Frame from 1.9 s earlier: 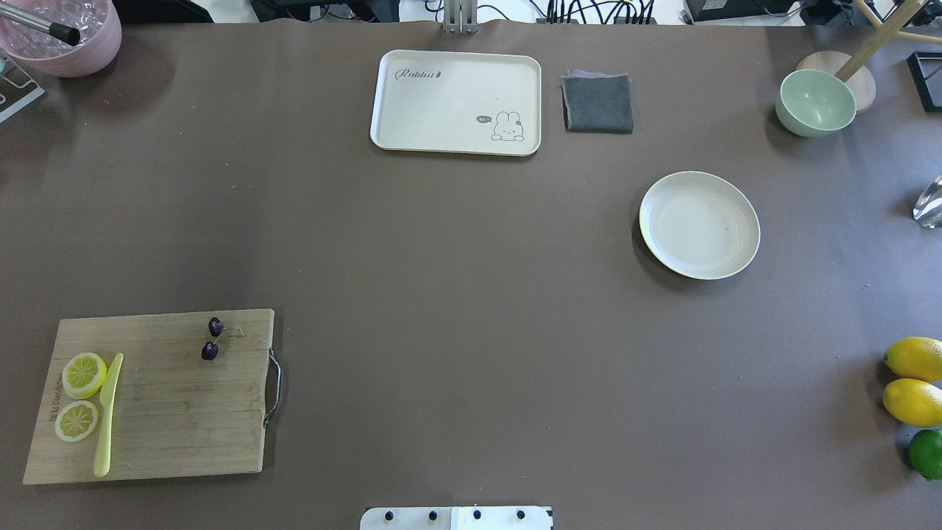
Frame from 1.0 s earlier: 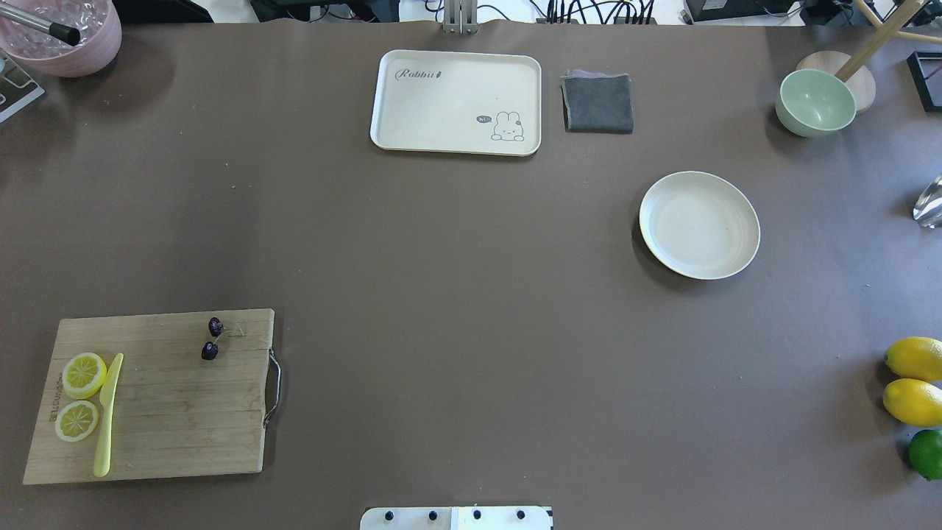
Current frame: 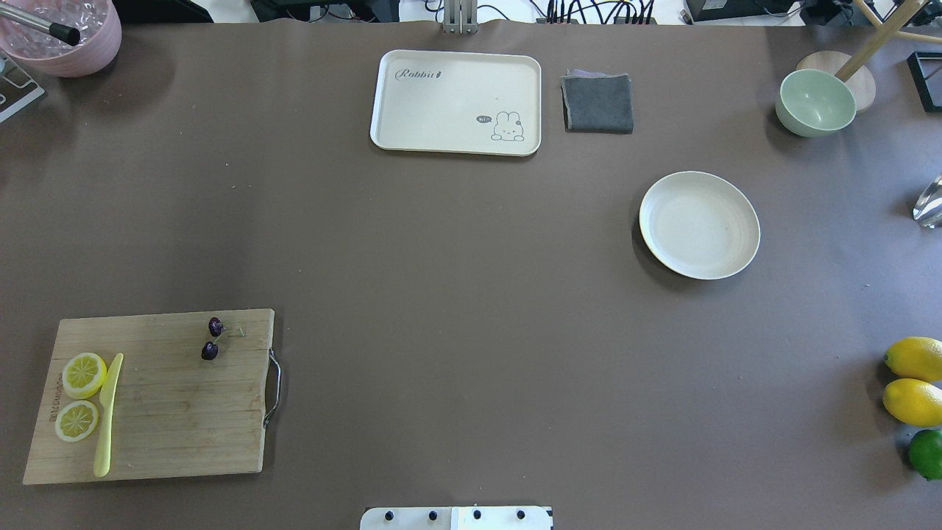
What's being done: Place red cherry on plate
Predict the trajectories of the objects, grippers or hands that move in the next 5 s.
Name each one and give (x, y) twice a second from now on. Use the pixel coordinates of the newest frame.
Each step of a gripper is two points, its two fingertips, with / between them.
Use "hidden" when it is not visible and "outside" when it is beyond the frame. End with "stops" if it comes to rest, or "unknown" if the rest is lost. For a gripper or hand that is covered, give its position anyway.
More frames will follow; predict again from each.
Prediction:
robot's right gripper: outside outside outside outside outside outside (865, 120)/(924, 114) (758, 164)/(811, 155) (742, 218)/(791, 207) (733, 234)/(780, 227) (743, 232)/(758, 229)

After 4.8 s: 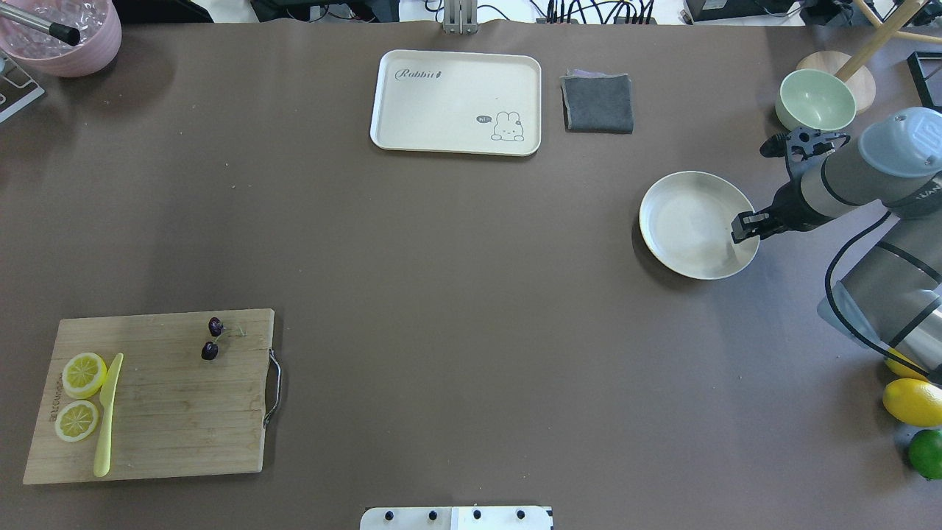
round white plate: (699, 225) (684, 215) (641, 200) (541, 206) (466, 232) (434, 245) stops
robot's left gripper: outside outside outside outside outside outside outside outside/(7, 159) (57, 218)/(118, 219) (128, 280)/(189, 287) (180, 326)/(235, 336)
robot's right gripper: (739, 235)/(769, 230) (742, 219)/(746, 218) (715, 177)/(718, 177) (594, 198)/(597, 198) (518, 222)/(520, 222) (496, 237)/(499, 237) (489, 224)/(522, 225) (578, 173)/(627, 174) (689, 149)/(737, 146) (739, 149)/(787, 143) (757, 152)/(804, 146)

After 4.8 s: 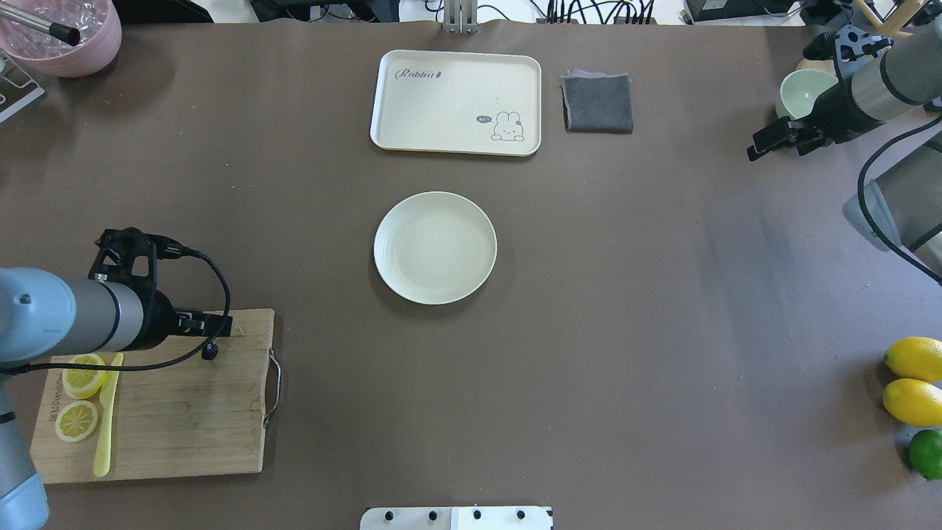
pair of dark red cherries: (213, 339) (213, 339) (213, 339) (214, 338) (215, 338) (216, 337) (253, 305) (301, 263) (362, 238) (443, 254) (457, 250)
robot's left gripper: (168, 314)/(226, 322) (189, 340)/(239, 350) (190, 345)/(229, 353) (202, 347)/(222, 351) (203, 347)/(224, 351) (212, 346)/(221, 348) (204, 328)/(209, 329) (250, 271)/(255, 272) (362, 246)/(367, 247) (445, 263)/(450, 263) (460, 251)/(466, 251)

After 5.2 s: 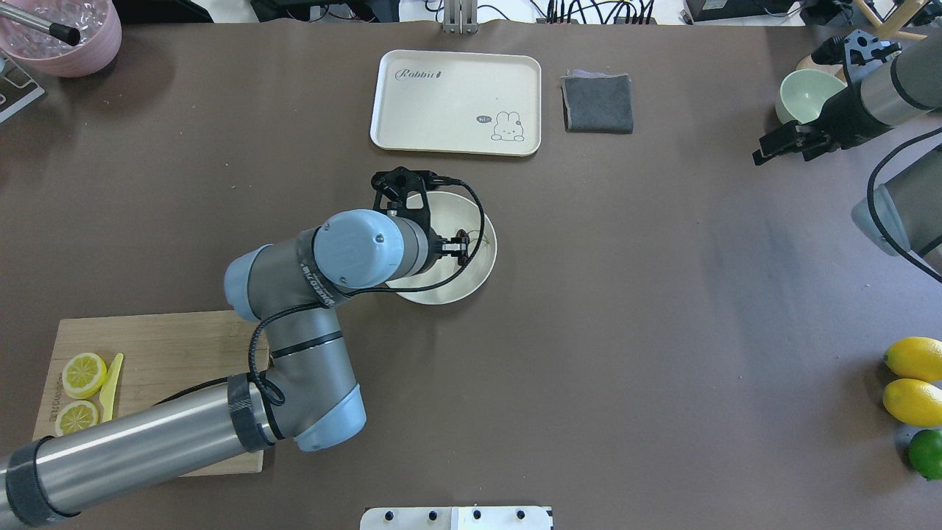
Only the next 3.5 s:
robot's left gripper: (430, 246)/(451, 247) (352, 210)/(404, 207) (176, 109)/(234, 113) outside/(62, 112) outside outside outside outside
robot's right gripper: (762, 156)/(810, 151) (767, 153)/(815, 149) (848, 150)/(898, 140) outside outside outside outside outside

